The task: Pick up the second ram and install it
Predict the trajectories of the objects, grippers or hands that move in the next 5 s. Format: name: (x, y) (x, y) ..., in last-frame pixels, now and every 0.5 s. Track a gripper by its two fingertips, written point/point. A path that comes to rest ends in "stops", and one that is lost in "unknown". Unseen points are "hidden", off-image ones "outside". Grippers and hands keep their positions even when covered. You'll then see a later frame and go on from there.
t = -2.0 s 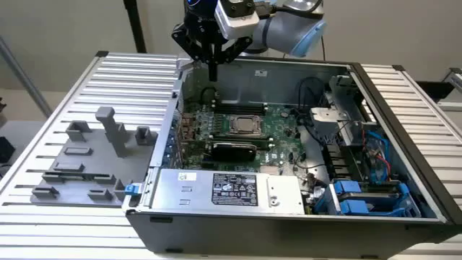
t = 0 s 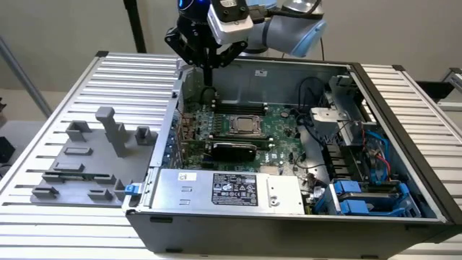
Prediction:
gripper: (209, 81)/(209, 81) (197, 84)/(197, 84) (183, 86)/(183, 86) (170, 88)/(170, 88) (157, 89)/(157, 89) (143, 91)/(143, 91) (130, 93)/(130, 93) (116, 95)/(116, 95) (103, 97)/(103, 97) (91, 100)/(91, 100) (78, 103)/(78, 103)

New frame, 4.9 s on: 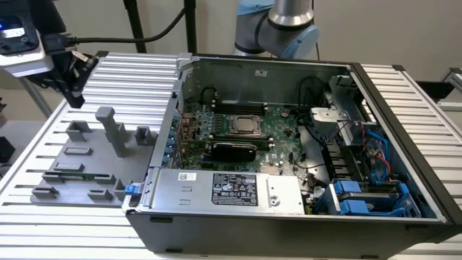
gripper: (81, 102)/(81, 102) (68, 105)/(68, 105) (56, 108)/(56, 108) (52, 112)/(52, 112) (52, 114)/(52, 114) (52, 114)/(52, 114) (52, 114)/(52, 114) (52, 115)/(52, 115) stops

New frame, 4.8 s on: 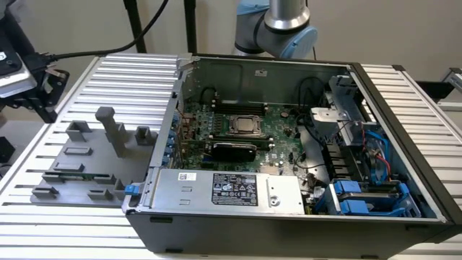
gripper: (53, 117)/(53, 117) (54, 119)/(54, 119) (54, 120)/(54, 120) (54, 121)/(54, 121) (54, 122)/(54, 122) (53, 124)/(53, 124) (53, 125)/(53, 125) (53, 126)/(53, 126) (53, 127)/(53, 127) stops

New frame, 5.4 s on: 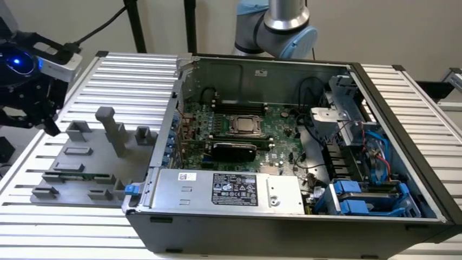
gripper: (54, 131)/(54, 131) (54, 132)/(54, 132) (55, 133)/(55, 133) (55, 135)/(55, 135) (57, 136)/(57, 136) (58, 139)/(58, 139) (61, 143)/(61, 143) (67, 140)/(58, 152) (74, 130)/(51, 163) (75, 133)/(54, 167) (77, 136)/(56, 169)

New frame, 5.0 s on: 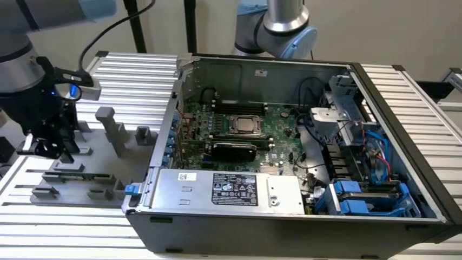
gripper: (77, 136)/(56, 169) (79, 140)/(58, 174) (80, 145)/(59, 179) (82, 149)/(61, 183) (84, 152)/(64, 185) (85, 154)/(66, 188) stops

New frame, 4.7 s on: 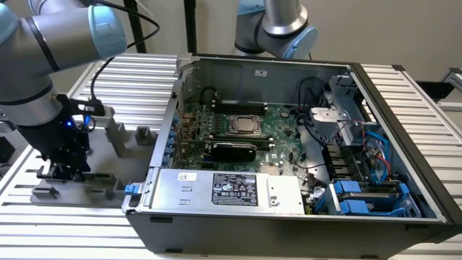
gripper: (87, 157)/(68, 190) (85, 164)/(73, 185) (81, 176)/(81, 176) stops

